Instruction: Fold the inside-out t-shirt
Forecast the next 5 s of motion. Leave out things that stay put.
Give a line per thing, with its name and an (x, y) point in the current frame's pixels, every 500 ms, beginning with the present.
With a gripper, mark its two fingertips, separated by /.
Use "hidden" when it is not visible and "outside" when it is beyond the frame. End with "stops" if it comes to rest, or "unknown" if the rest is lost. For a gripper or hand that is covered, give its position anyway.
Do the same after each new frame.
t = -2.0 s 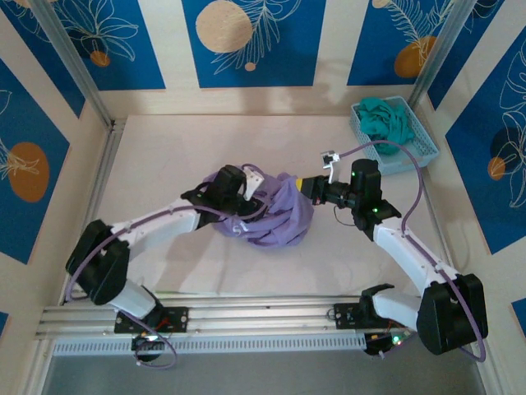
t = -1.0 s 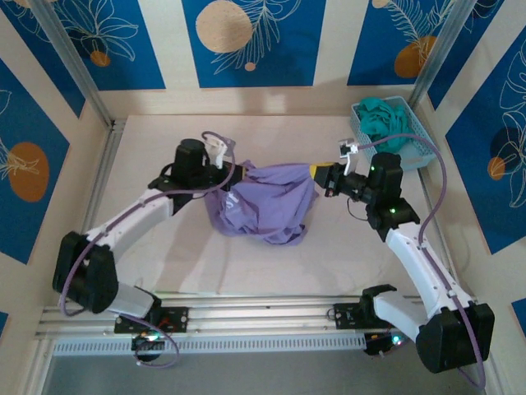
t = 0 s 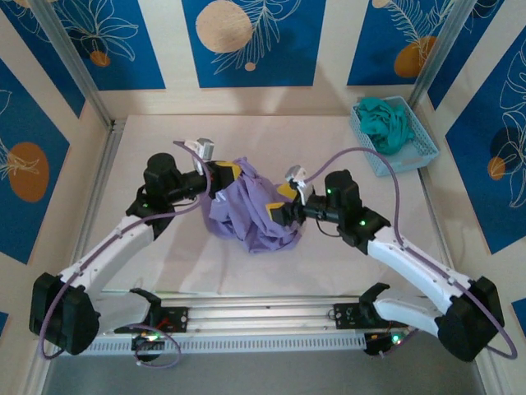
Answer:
purple t-shirt: (251, 207) (250, 208) (251, 211) (251, 211) (249, 194) (258, 201) (259, 216) stops
robot's left gripper: (239, 167)/(239, 167) (236, 167)/(236, 167) (237, 174)/(237, 174) (237, 178)/(237, 178) (228, 144)/(228, 144) (269, 199)/(273, 206) (259, 207)/(270, 219) (282, 207)/(284, 210) (261, 198)/(261, 198) (259, 197)/(259, 197) (248, 195)/(248, 195)
robot's right gripper: (267, 206)/(278, 190) (261, 206)/(261, 206) (261, 228)/(267, 214) (247, 198)/(251, 189) (258, 137)/(258, 137) (280, 154)/(280, 154) (293, 202)/(293, 202) (292, 200)/(292, 200) (296, 195)/(307, 188) (287, 212)/(297, 206) (290, 200)/(290, 200)

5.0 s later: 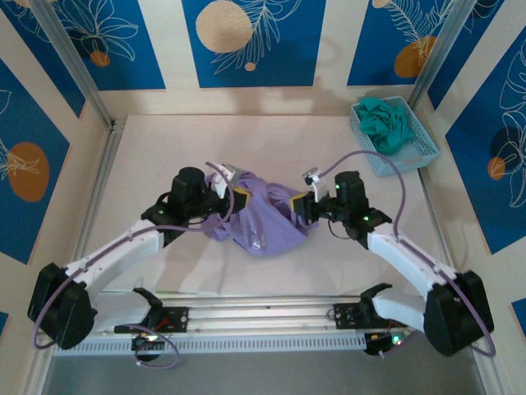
robot's left gripper: (249, 195)/(249, 195) (228, 205)/(234, 207) (228, 209)/(243, 217) (251, 207)/(264, 216) (258, 204)/(258, 204) (253, 202)/(253, 202) (253, 202)/(253, 202) (248, 200)/(248, 200) (215, 199)/(230, 204) (246, 211)/(254, 218) (264, 206)/(269, 212)
robot's right gripper: (290, 201)/(290, 201) (284, 203)/(284, 203) (277, 198)/(277, 198) (279, 192)/(279, 192) (285, 182)/(288, 182) (278, 216)/(287, 209) (269, 212)/(273, 209) (277, 201)/(277, 201) (275, 193)/(275, 193) (275, 188)/(275, 188) (278, 186)/(278, 186)

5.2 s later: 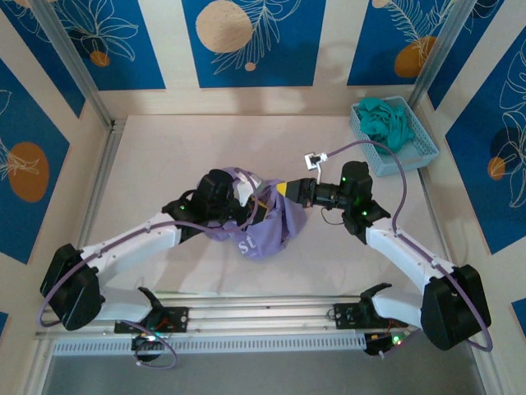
robot's left gripper: (266, 208)/(268, 210) (266, 194)/(266, 194) (264, 191)/(264, 191) (258, 189)/(258, 189) (243, 180)/(243, 180) (253, 179)/(253, 179) (257, 182)/(257, 182) (257, 182)/(257, 182) (258, 183)/(258, 183) (258, 183)/(258, 183) (249, 180)/(255, 181)
robot's right gripper: (278, 186)/(278, 186) (277, 185)/(280, 184) (273, 208)/(279, 200) (267, 203)/(267, 203) (271, 202)/(271, 202) (278, 194)/(285, 190) (251, 222)/(255, 214) (262, 201)/(267, 195) (257, 200)/(263, 194) (260, 193)/(260, 193) (269, 191)/(269, 191)

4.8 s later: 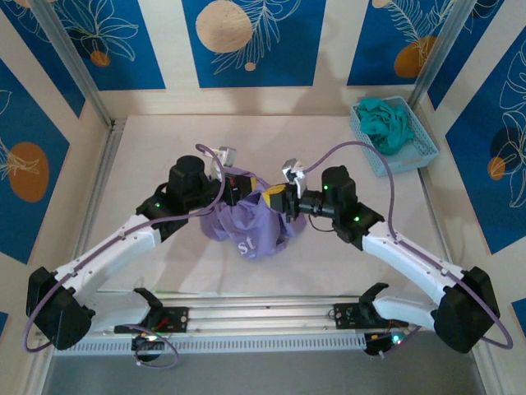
robot's left gripper: (255, 181)/(255, 181) (243, 190)/(250, 193) (244, 192)/(256, 199) (265, 199)/(265, 199) (263, 202)/(263, 202) (261, 203)/(261, 203) (261, 203)/(261, 203) (255, 201)/(259, 207) (254, 204)/(259, 211) (258, 202)/(258, 202) (247, 195)/(255, 204)
robot's right gripper: (264, 194)/(264, 194) (275, 186)/(275, 186) (277, 185)/(277, 185) (293, 184)/(293, 184) (289, 199)/(295, 195) (271, 212)/(275, 201) (267, 209)/(268, 205) (269, 203)/(269, 203) (269, 195)/(269, 195) (270, 191)/(270, 191) (276, 184)/(276, 184)

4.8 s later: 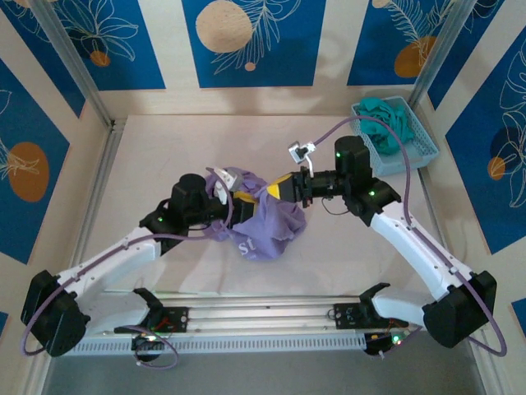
robot's left gripper: (252, 199)/(258, 204) (259, 191)/(268, 203) (276, 198)/(276, 198) (272, 199)/(272, 199) (268, 197)/(268, 197) (265, 198)/(265, 198) (246, 215)/(252, 220) (240, 213)/(250, 223) (250, 212)/(250, 212) (253, 206)/(253, 206) (254, 206)/(254, 206)
robot's right gripper: (269, 189)/(269, 189) (277, 189)/(277, 189) (294, 180)/(298, 179) (287, 214)/(296, 205) (286, 216)/(293, 209) (287, 208)/(287, 208) (287, 202)/(287, 202) (279, 204)/(279, 204) (281, 200)/(282, 200) (290, 210)/(298, 207) (283, 212)/(286, 211)

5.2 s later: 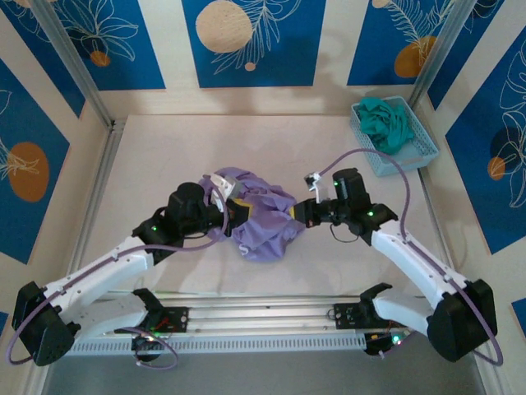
robot's left gripper: (252, 207)/(252, 208) (245, 225)/(252, 231) (242, 208)/(259, 225) (252, 201)/(262, 211) (249, 206)/(249, 206) (249, 228)/(249, 228) (257, 250)/(257, 250) (276, 270)/(277, 271) (274, 266)/(279, 273) (224, 208)/(239, 211) (194, 203)/(213, 197)
robot's right gripper: (291, 210)/(291, 210) (294, 206)/(294, 206) (290, 206)/(290, 206) (289, 207)/(289, 207) (296, 205)/(296, 205) (304, 213)/(304, 213) (310, 222)/(310, 222) (322, 226)/(326, 226) (317, 228)/(326, 228) (296, 241)/(305, 240) (273, 191)/(291, 191)

